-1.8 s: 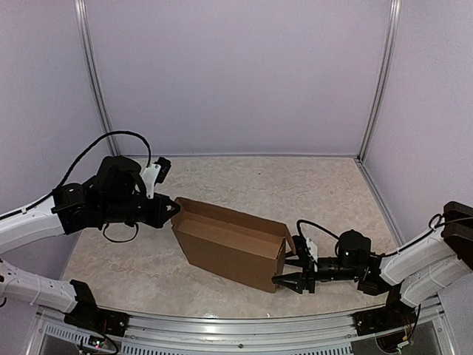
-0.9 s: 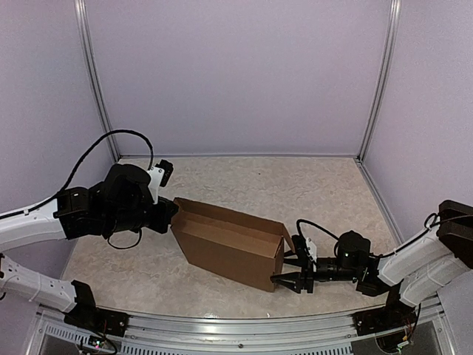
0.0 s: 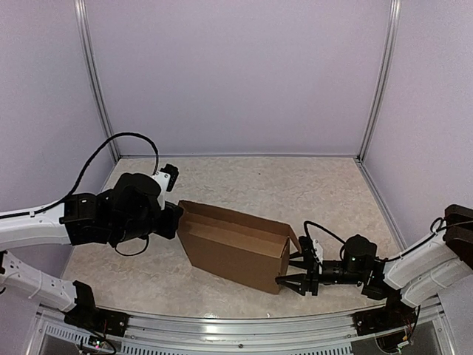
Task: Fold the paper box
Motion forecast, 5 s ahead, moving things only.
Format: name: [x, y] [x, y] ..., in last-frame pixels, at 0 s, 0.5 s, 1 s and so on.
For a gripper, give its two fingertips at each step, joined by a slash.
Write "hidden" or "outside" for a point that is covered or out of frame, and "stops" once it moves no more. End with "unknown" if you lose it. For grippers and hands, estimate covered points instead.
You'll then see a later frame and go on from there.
brown cardboard box: [236, 247] [242, 247] [247, 250] [249, 251] stops
robot's left gripper: [182, 213]/[182, 213] [189, 217]/[189, 217] [195, 216]/[196, 216] [200, 215]/[200, 215] [200, 215]/[200, 215] [199, 216]/[200, 216] stops
robot's right gripper: [277, 277]/[281, 259] [279, 265]/[291, 240] [298, 253]/[311, 225] [309, 238]/[324, 217] [311, 230]/[327, 210] [317, 228]/[334, 214] [318, 237]/[331, 226] [317, 241]/[327, 231] [312, 250]/[320, 241] [313, 253]/[317, 249] [312, 246]/[316, 243]

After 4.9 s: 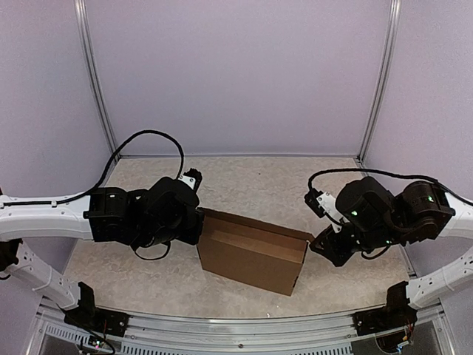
brown cardboard box: [252, 251] [252, 251] [251, 250] [256, 248] [264, 246] [270, 247] [276, 250] [281, 251] [281, 251] [276, 250] [266, 247]
robot's left gripper: [199, 219]/[199, 219] [199, 219]/[200, 219] [197, 219]/[198, 219] [201, 221]/[201, 221] [207, 225]/[208, 225] [215, 226]/[215, 226] [224, 228]/[224, 228] [228, 230]/[229, 231] [228, 230]/[229, 231] [226, 231]/[227, 231] [212, 226]/[213, 226]
robot's right gripper: [311, 247]/[316, 243] [316, 244]/[316, 244] [311, 243]/[312, 243] [313, 237]/[313, 237] [319, 228]/[319, 228] [326, 230]/[326, 230] [334, 233]/[334, 233] [339, 234]/[339, 234] [338, 235]/[339, 235] [334, 233]/[334, 233] [318, 230]/[319, 230]

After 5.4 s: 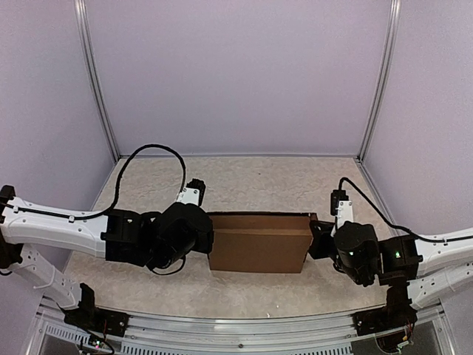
brown cardboard box: [259, 242] [253, 242] [250, 243] [249, 243] [248, 243] [248, 243] stops
robot's left gripper: [205, 223]/[211, 225] [183, 222]/[203, 227] [190, 192]/[195, 194] [223, 181]/[224, 181] [227, 182]/[227, 182] [236, 188]/[237, 188] [242, 201]/[242, 201] [240, 208]/[241, 208] [240, 210]/[240, 210] [240, 211]/[240, 211] [239, 215]/[240, 215]
robot's right gripper: [311, 225]/[311, 225] [306, 222]/[306, 222] [302, 220]/[302, 220] [300, 221]/[300, 221] [299, 219]/[300, 219] [300, 219]/[301, 219] [298, 220]/[304, 219] [295, 233]/[313, 226] [296, 210]/[311, 202] [294, 224]/[294, 224] [298, 214]/[298, 214]

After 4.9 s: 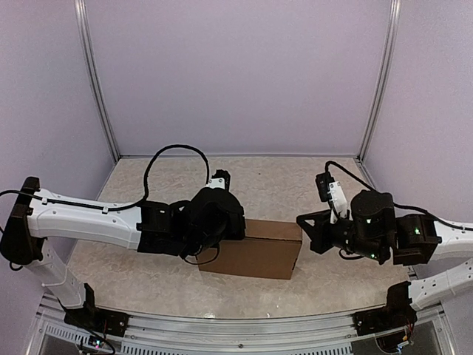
robot's left gripper: [239, 215]/[240, 215] [239, 216]/[240, 216] [224, 196]/[225, 196] [200, 213]/[201, 213] [197, 226]/[197, 226] [196, 213]/[196, 213] [203, 225]/[203, 225] [204, 223]/[204, 223] [187, 199]/[188, 199] [175, 181]/[176, 181] [192, 186]/[192, 185]
robot's right gripper: [298, 219]/[298, 219] [296, 231]/[296, 231] [301, 232]/[301, 232] [298, 230]/[298, 230] [296, 230]/[296, 230] [280, 216]/[280, 216] [267, 231]/[267, 231] [275, 229]/[275, 229] [281, 232]/[281, 232] [278, 259]/[278, 259] [282, 260]/[282, 260]

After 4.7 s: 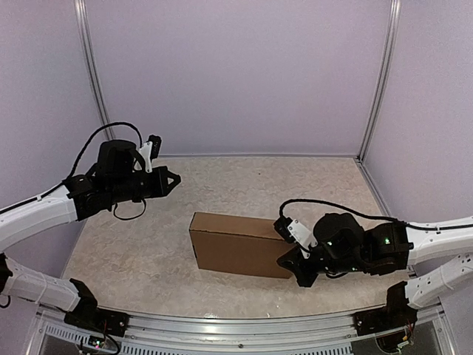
brown cardboard box: [243, 246] [245, 243] [245, 240] [241, 236] [237, 235] [236, 234] [219, 241] [179, 256] [177, 257] [177, 257] [184, 257]
robot's left gripper: [179, 179]/[179, 179] [197, 192]/[197, 192] [208, 214]/[209, 214] [211, 233]/[211, 233] [215, 232]/[216, 232] [218, 217]/[218, 217] [227, 221]/[227, 221] [219, 219]/[220, 219] [170, 198]/[172, 197] [123, 224]/[123, 224] [147, 248]/[148, 248]
robot's right gripper: [279, 262]/[279, 262] [284, 258]/[284, 258] [288, 239]/[288, 239] [276, 228]/[276, 228] [262, 223]/[262, 223] [261, 242]/[261, 242] [230, 249]/[230, 249] [228, 247]/[228, 247] [245, 241]/[245, 241] [255, 225]/[255, 225] [273, 225]/[273, 225]

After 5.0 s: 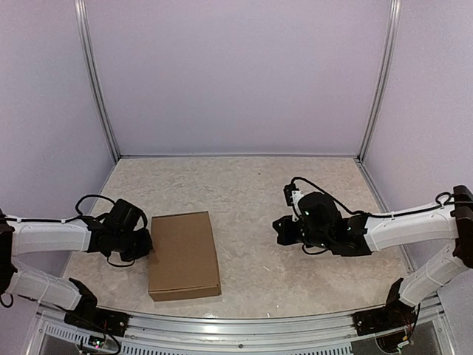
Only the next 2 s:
brown cardboard box: [184, 257] [228, 252] [234, 253] stops
robot's left gripper: [150, 248]/[150, 248] [206, 225]/[206, 225] [202, 217]/[209, 215] [165, 189]/[193, 183] [123, 168]/[152, 162]
robot's right gripper: [274, 225]/[274, 225] [301, 220]/[302, 220] [313, 218]/[328, 216] [312, 218]/[342, 213] [325, 198]/[357, 198]

